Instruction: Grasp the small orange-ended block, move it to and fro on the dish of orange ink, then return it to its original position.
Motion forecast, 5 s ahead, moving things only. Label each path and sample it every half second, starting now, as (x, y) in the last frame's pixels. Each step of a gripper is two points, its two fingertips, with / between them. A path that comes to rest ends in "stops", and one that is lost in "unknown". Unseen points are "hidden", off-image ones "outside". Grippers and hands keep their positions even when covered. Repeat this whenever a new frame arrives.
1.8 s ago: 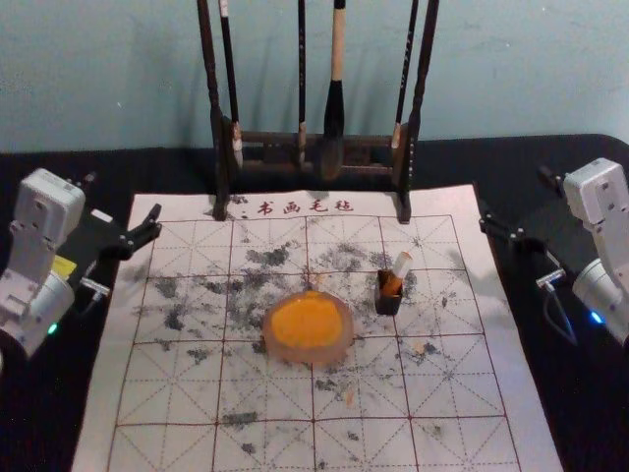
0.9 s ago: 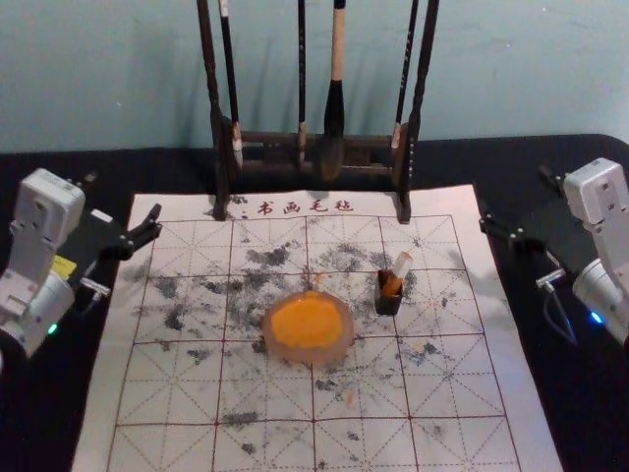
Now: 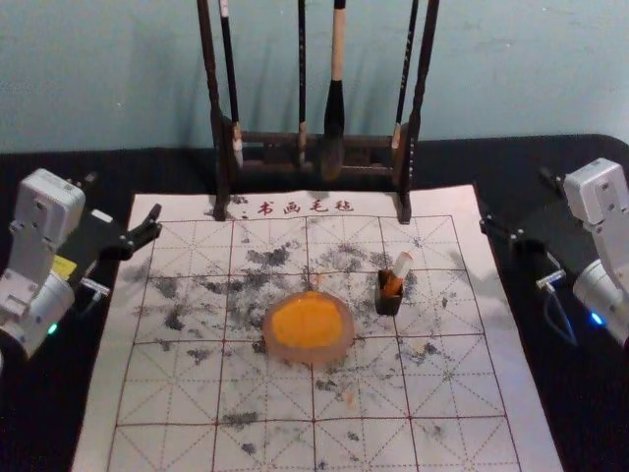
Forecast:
small orange-ended block: (396, 276) (396, 276) (396, 276) (396, 276) (396, 276) (396, 276) (396, 276) (396, 276) (397, 275) (396, 268) (382, 258)
robot's right gripper: (483, 202)/(540, 170) (451, 235)/(505, 208) (407, 254)/(460, 237) (381, 259)/(432, 253) (373, 256)/(425, 253) (374, 254)/(426, 250) (382, 253)/(417, 250) (395, 253)/(407, 252) (398, 253)/(405, 252) (396, 245)/(403, 244) (398, 216)/(405, 213)

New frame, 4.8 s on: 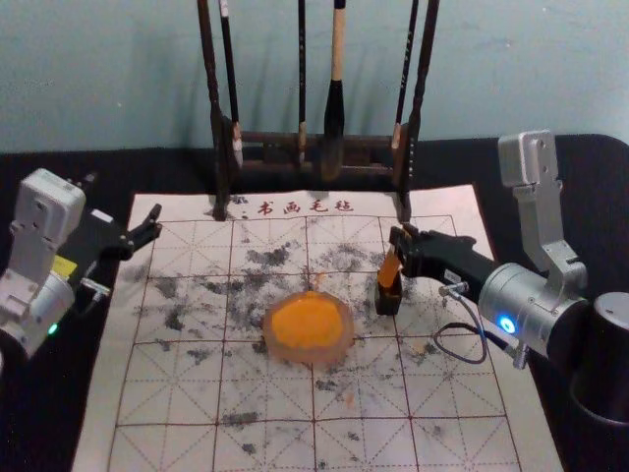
small orange-ended block: (394, 257) (365, 259) (336, 265) (315, 277) (309, 283) (310, 285) (310, 288) (309, 290) (312, 292) (316, 294) (317, 301)
robot's right gripper: (397, 229)/(404, 228) (379, 213)/(386, 208) (325, 245)/(329, 238) (305, 255)/(309, 249) (299, 262)/(304, 256) (301, 262)/(306, 256) (302, 265)/(306, 260) (300, 267)/(305, 261) (303, 268)/(307, 262) (308, 270)/(312, 264) (308, 279)/(312, 273)

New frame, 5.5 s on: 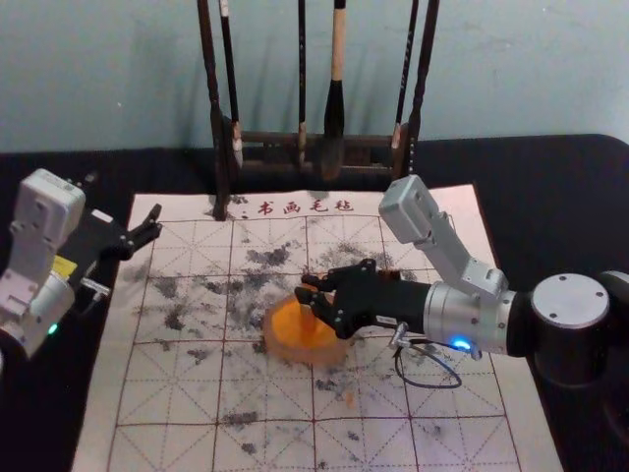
small orange-ended block: (308, 309) (298, 307) (297, 298) (307, 292) (317, 296) (314, 307) (300, 309) (292, 302) (301, 292) (312, 292) (317, 297)
robot's right gripper: (299, 287)/(303, 280) (288, 285)/(293, 278) (288, 276)/(292, 270) (299, 268)/(303, 262) (310, 273)/(314, 267) (306, 287)/(310, 280) (290, 289)/(294, 282) (283, 279)/(287, 273) (292, 270)/(296, 263) (304, 269)/(308, 263) (311, 276)/(315, 270)

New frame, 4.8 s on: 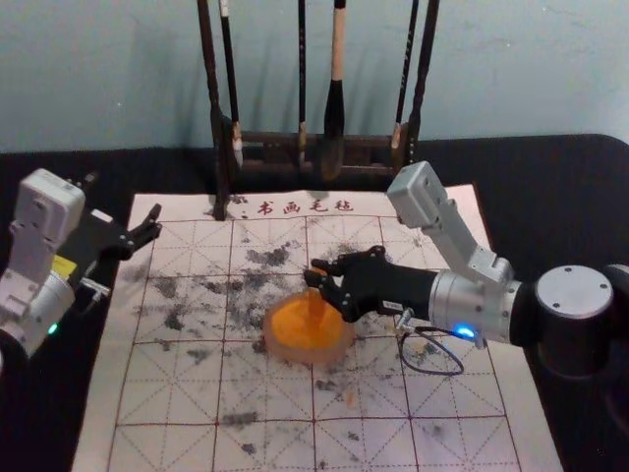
small orange-ended block: (316, 293) (317, 303) (304, 310) (295, 304) (299, 292) (306, 289) (311, 278) (344, 236) (398, 246) (399, 261) (397, 266)
robot's right gripper: (308, 270)/(313, 264) (310, 283)/(314, 277) (295, 288)/(300, 282) (285, 282)/(290, 276) (290, 270)/(294, 264) (300, 266)/(305, 260) (303, 254)/(307, 248) (336, 212)/(341, 206) (395, 219)/(402, 214) (400, 239)/(406, 234) (393, 240)/(399, 235)

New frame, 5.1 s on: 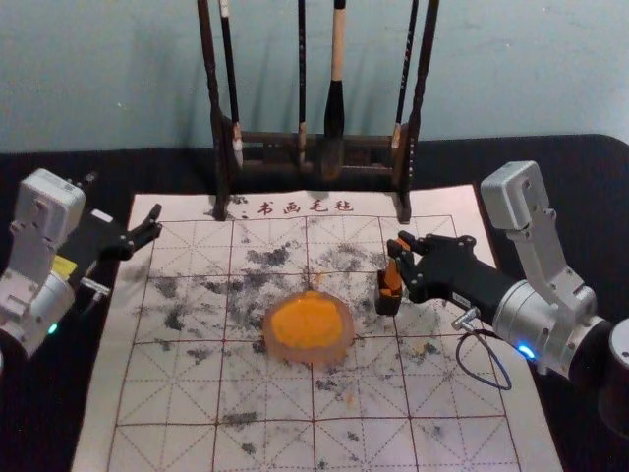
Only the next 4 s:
small orange-ended block: (396, 265) (394, 271) (393, 281) (391, 284) (392, 283) (395, 279) stops
robot's right gripper: (393, 240)/(399, 235) (391, 246)/(398, 241) (389, 259)/(395, 254) (387, 262)/(393, 258) (385, 263)/(395, 255) (372, 270)/(405, 246) (365, 271)/(414, 237) (426, 224)/(486, 196) (434, 255)/(491, 229)

